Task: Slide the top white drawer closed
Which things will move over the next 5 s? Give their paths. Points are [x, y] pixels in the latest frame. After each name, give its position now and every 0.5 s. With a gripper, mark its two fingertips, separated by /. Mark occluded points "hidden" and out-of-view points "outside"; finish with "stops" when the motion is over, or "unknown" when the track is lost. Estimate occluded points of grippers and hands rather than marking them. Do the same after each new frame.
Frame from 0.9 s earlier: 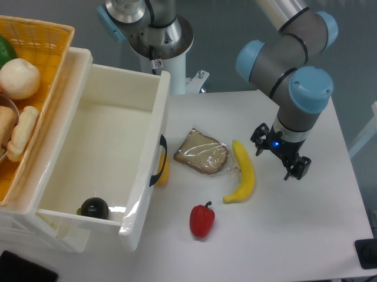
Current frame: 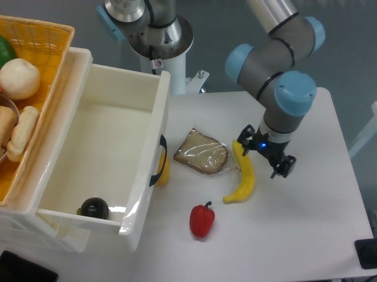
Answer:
white drawer with black handle: [106, 153] [106, 153] [106, 153] [106, 153] [106, 153] [106, 153] [102, 152] [93, 150] [77, 147] [59, 144] [42, 142]
dark round fruit: [94, 209] [94, 209] [94, 209] [94, 209] [94, 209] [94, 209] [91, 208] [81, 207] [64, 204] [47, 201] hidden
gripper: [273, 173]/[247, 153] [240, 184]/[214, 167] [209, 179]/[208, 178] [192, 173]/[192, 173] [175, 166]/[175, 166] [170, 160]/[170, 160] [165, 159]/[165, 159] [155, 158]/[155, 158] [139, 158]/[139, 158] [120, 155]/[120, 155] [105, 152]/[105, 152]

